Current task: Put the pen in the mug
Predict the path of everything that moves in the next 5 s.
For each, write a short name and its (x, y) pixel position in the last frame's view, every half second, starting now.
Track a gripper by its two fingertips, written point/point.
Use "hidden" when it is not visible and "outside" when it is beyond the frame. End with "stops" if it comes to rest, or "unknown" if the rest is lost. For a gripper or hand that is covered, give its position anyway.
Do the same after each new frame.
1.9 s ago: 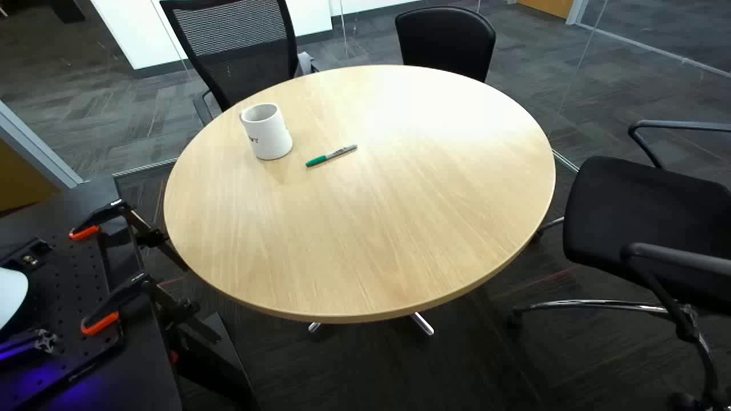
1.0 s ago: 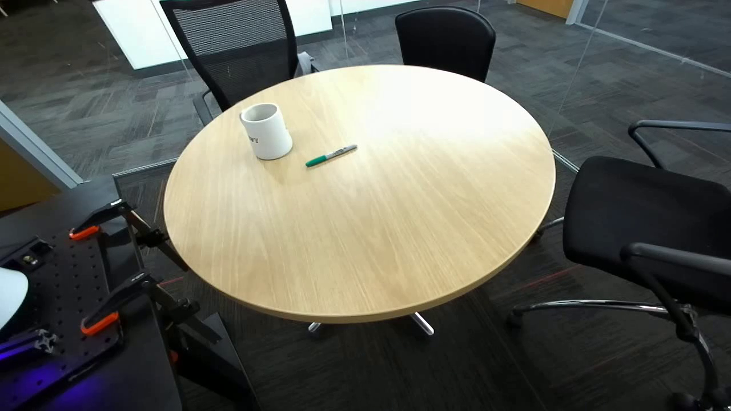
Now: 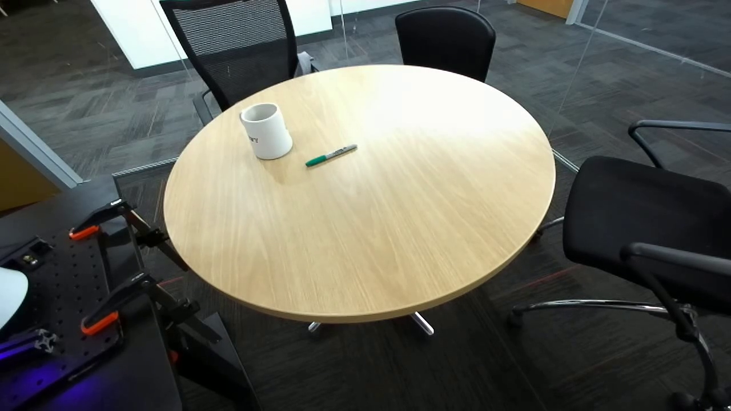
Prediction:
gripper: outside (285, 53)/(269, 43) (298, 84)/(279, 72) (297, 93)/(280, 80) (302, 102)/(283, 87) (321, 124)/(303, 109) (331, 141)/(315, 125) (339, 151)/(322, 135) (345, 158)/(331, 144) (344, 155)/(339, 150) (341, 143)/(339, 141)

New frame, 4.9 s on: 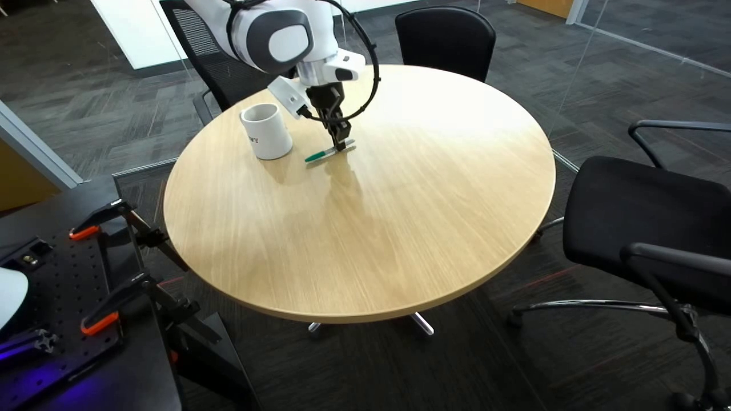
green-capped marker pen: (329, 151) (314, 118) (298, 91) (281, 80) (283, 79) (293, 74) (300, 71) (291, 74) (280, 71) (274, 59) (271, 60)
gripper: (342, 149)/(339, 146) (337, 118)/(335, 116) (313, 88)/(310, 87) (298, 79)/(294, 78) (303, 77)/(299, 76) (321, 67)/(316, 67) (309, 59)/(303, 59) (293, 66)/(287, 67) (279, 60)/(273, 61) (267, 46)/(262, 48) (268, 49)/(263, 51)

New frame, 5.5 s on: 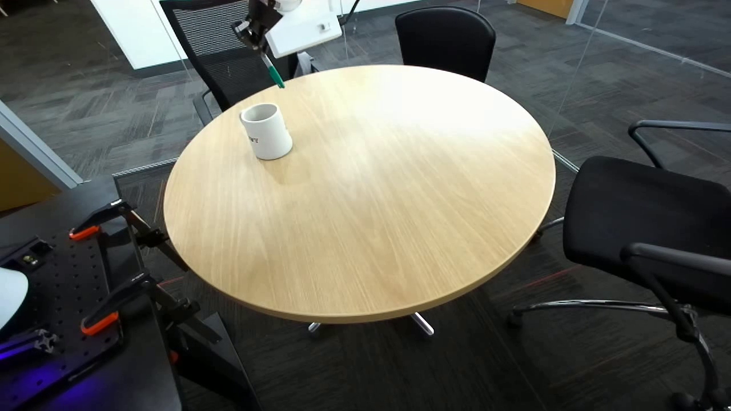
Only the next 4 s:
green-capped marker pen: (267, 63) (252, 64) (239, 70) (241, 79) (250, 92) (258, 128) stops
gripper: (263, 52)/(258, 54) (245, 51)/(240, 53) (232, 60)/(228, 62) (237, 71)/(232, 73) (248, 78)/(238, 82) (258, 70)/(232, 81) (258, 60)/(228, 73) (244, 28)/(215, 44) (237, 15)/(208, 32)

